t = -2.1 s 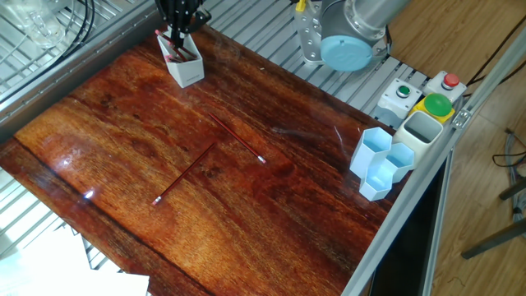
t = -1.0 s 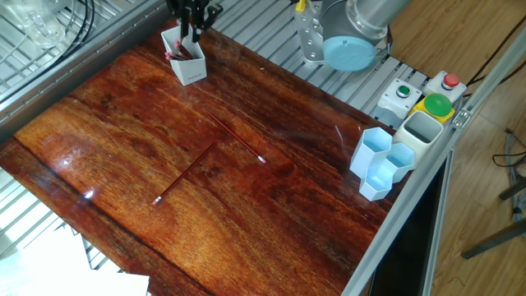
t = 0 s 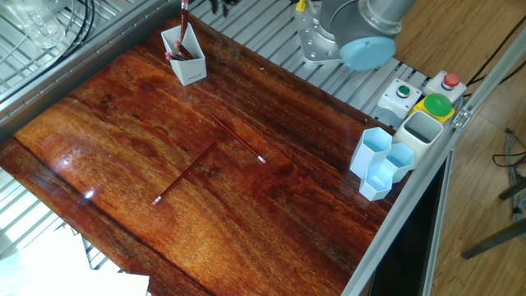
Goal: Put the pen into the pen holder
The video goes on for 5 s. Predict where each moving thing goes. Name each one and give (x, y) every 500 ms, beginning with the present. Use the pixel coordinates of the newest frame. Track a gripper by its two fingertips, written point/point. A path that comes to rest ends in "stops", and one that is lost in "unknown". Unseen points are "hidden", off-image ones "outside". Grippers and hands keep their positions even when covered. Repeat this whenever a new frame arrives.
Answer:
gripper: (228, 17)/(217, 14) (244, 37)/(234, 36) (236, 50)/(233, 50) (232, 51)/(221, 52) (239, 49)/(228, 51) (243, 50)/(231, 54) (254, 71)/(241, 76) (257, 91)/(244, 97) (251, 100)/(239, 106) (251, 119)/(238, 127) (245, 134)/(231, 142)

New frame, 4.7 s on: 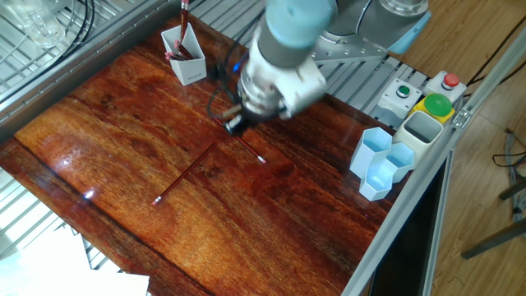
gripper: (251, 125)/(238, 132) (240, 133)/(227, 142) (231, 119)/(215, 128) (227, 110)/(211, 118) (228, 113)/(210, 122) (235, 120)/(217, 128) (243, 129)/(226, 136) (244, 126)/(228, 133) (250, 123)/(233, 133) (254, 133)/(237, 143) (254, 135)/(238, 145)

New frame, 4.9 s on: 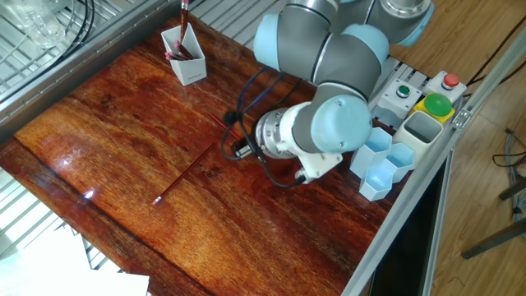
red pencil with pink eraser: (238, 138) (238, 137) (238, 137) (241, 123) (245, 106) (247, 93) (246, 96) (246, 97) (242, 72) (229, 37) (220, 37)
gripper: (254, 134)/(238, 144) (247, 142)/(246, 143) (249, 145)/(249, 145) (239, 131)/(238, 132) (228, 104)/(228, 105) (248, 102)/(247, 102) (246, 106)/(245, 106) (245, 108)/(245, 107) (243, 87)/(243, 87) (226, 43)/(226, 42) (219, 47)/(218, 47)

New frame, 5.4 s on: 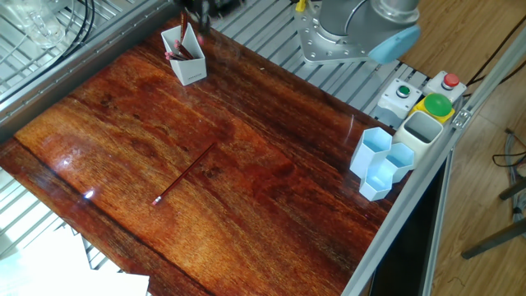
red pencil with pink eraser: (207, 21) (194, 14) (181, 5) (180, 3) (178, 11) (177, 23) (175, 31) (177, 37) (177, 39) stops
gripper: (204, 28)/(204, 28) (181, 18)/(180, 18) (180, 10)/(180, 10) (180, 4)/(179, 4) (175, 12)/(175, 12) (175, 21)/(175, 20) (174, 28)/(174, 28) (174, 31)/(173, 31) (173, 33)/(173, 33) (174, 35)/(174, 35) (176, 37)/(175, 37)

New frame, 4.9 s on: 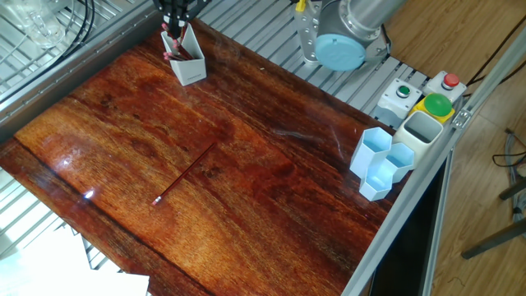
red pencil with pink eraser: (178, 44) (178, 49) (180, 56) stops
gripper: (175, 37)/(175, 37) (179, 39)/(175, 38) (187, 38)/(173, 35) (187, 31)/(174, 28) (195, 15)/(184, 12) (206, 2)/(204, 1) outside outside (236, 14)/(223, 9) (242, 50)/(232, 46) (246, 66)/(235, 62)

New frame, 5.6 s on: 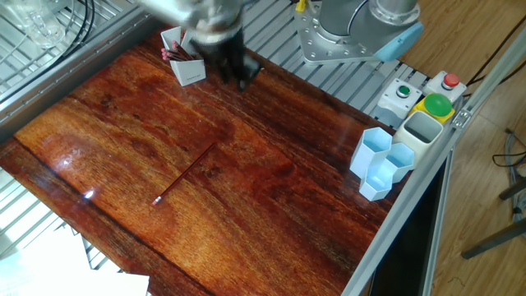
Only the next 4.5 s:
gripper: (242, 89)/(224, 80) (221, 122)/(204, 114) (220, 122)/(204, 114) (209, 129)/(193, 120) (196, 155)/(182, 145) (197, 157)/(185, 148) (198, 155)/(187, 146) (199, 157)/(188, 148) (187, 174)/(175, 165) (178, 185)/(167, 175)

